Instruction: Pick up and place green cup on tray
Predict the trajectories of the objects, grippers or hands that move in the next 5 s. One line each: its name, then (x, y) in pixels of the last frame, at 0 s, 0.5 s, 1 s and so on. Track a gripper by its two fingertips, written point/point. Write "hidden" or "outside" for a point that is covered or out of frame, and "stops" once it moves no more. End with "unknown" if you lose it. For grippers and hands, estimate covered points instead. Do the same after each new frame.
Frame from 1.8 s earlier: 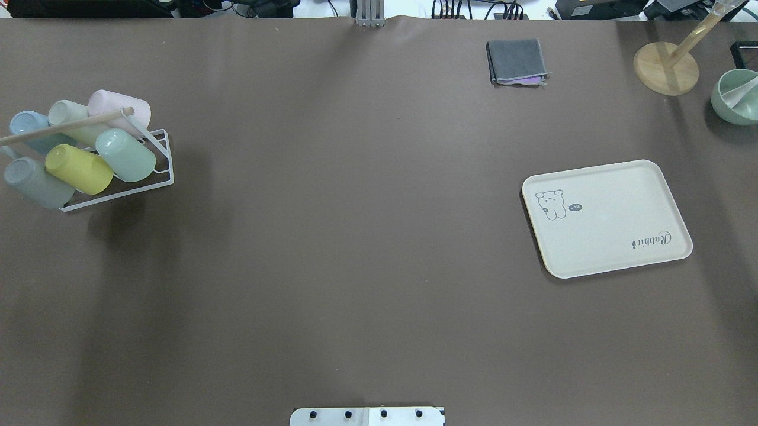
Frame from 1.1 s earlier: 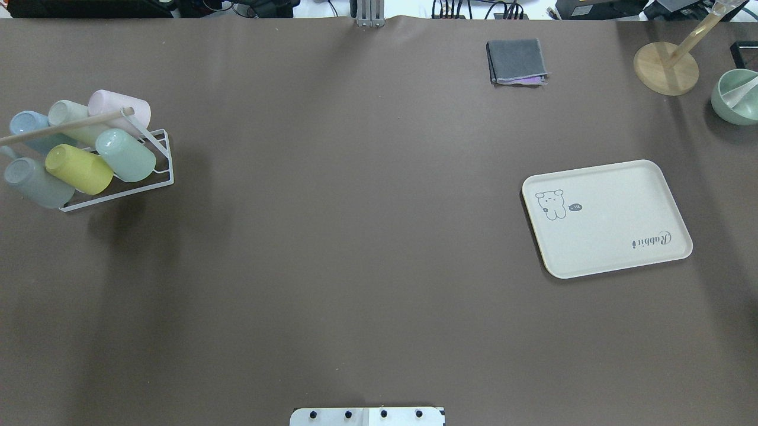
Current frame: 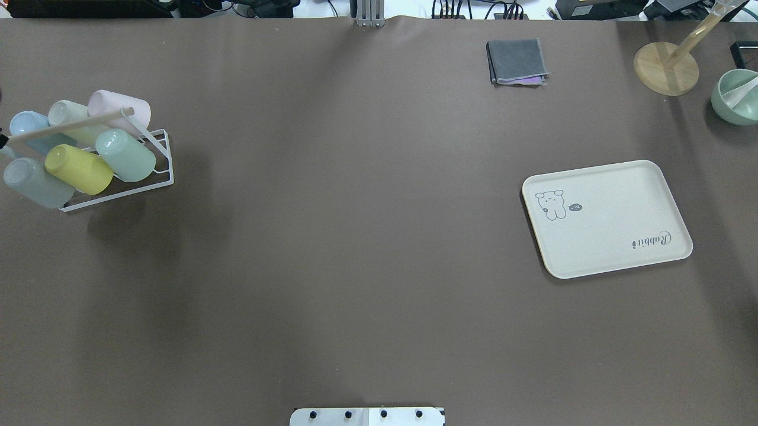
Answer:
robot's left gripper: outside/(28, 139) (77, 100)/(110, 145) (125, 139)/(137, 191) (139, 130)/(127, 180) (154, 140)/(124, 179) (148, 135)/(117, 174) (137, 133)/(107, 172) (144, 130)/(112, 167) (147, 122)/(113, 157) (143, 124)/(109, 159) (138, 126)/(104, 161)
robot's right gripper: outside outside outside (744, 172)/outside (698, 198)/(731, 195) (674, 212)/(708, 209) (666, 209)/(693, 207) (660, 204)/(683, 202) (660, 204)/(679, 203) stops

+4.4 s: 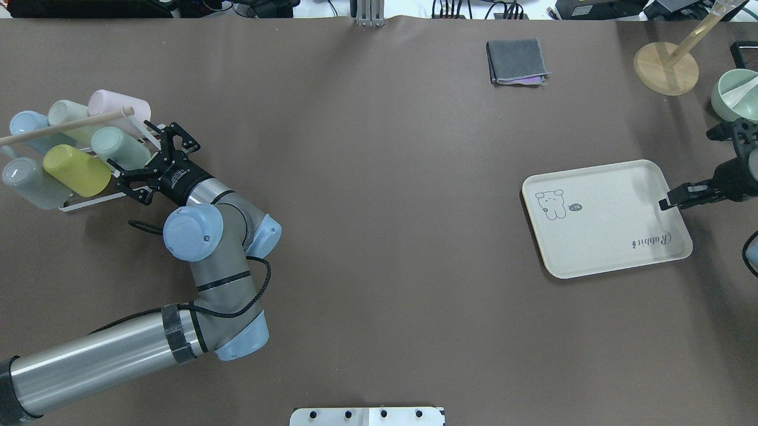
mint green cup: (121, 150) (123, 152) (125, 153) (125, 154) (123, 153) (118, 149) (105, 142) (89, 147) (118, 163) (207, 163) (266, 157)
white rectangular tray: (606, 219) (603, 219) (599, 220) (588, 210) (558, 172) (514, 147) (442, 153) (389, 161) (364, 170) (359, 182) (359, 185)
robot's left gripper: (144, 124)/(110, 159) (139, 126)/(104, 161) (135, 127)/(100, 161) (130, 128)/(96, 161) (126, 128)/(93, 161) (119, 128)/(94, 152) (102, 115)/(75, 142) (82, 121)/(59, 156) (105, 146)/(107, 185) (179, 169)/(205, 196) (258, 180)/(293, 187)
robot's right gripper: (661, 206)/(680, 205) (663, 208)/(678, 207) (665, 209)/(669, 208) (663, 207)/(664, 207) (656, 173)/(657, 174) (579, 149)/(581, 149) (515, 150)/(517, 150) (463, 153)/(464, 153) (435, 164)/(437, 164) (429, 177)/(431, 177) (433, 171)/(450, 172)

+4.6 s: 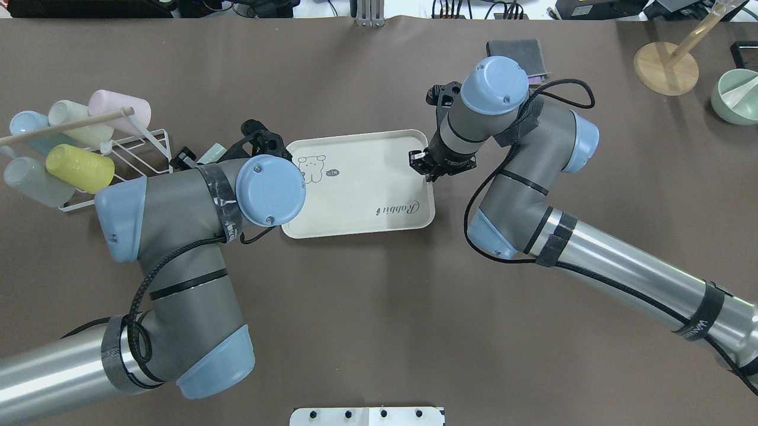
mint green cup: (219, 163) (272, 156) (326, 149) (357, 147) (361, 156) (359, 162) (355, 166) (354, 167) (353, 169) (353, 171) (352, 176)
robot's left gripper: (187, 172)/(215, 196) (269, 181)/(304, 185) (319, 165)/(352, 166) (343, 160)/(374, 161) (344, 166)/(375, 166) (341, 172)/(371, 172) (340, 173)/(369, 172) (339, 174)/(368, 173) stops
robot's right gripper: (429, 178)/(431, 178) (435, 168)/(457, 169) (505, 130)/(549, 130) (603, 103)/(652, 92) (734, 102)/outside outside outside outside stops

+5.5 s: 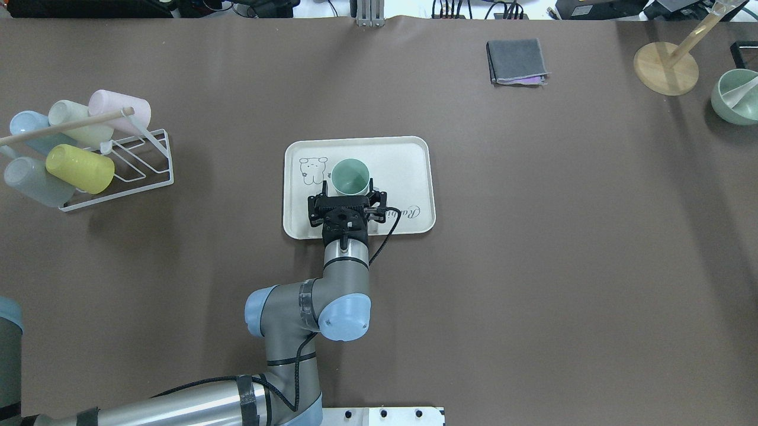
robot's left gripper: (328, 182)/(370, 180) (321, 179)/(365, 177) (317, 179)/(364, 177) (321, 167)/(369, 171) (315, 141)/(363, 151) (271, 107)/(317, 119) (146, 76)/(193, 87) outside/(2, 72) outside outside outside

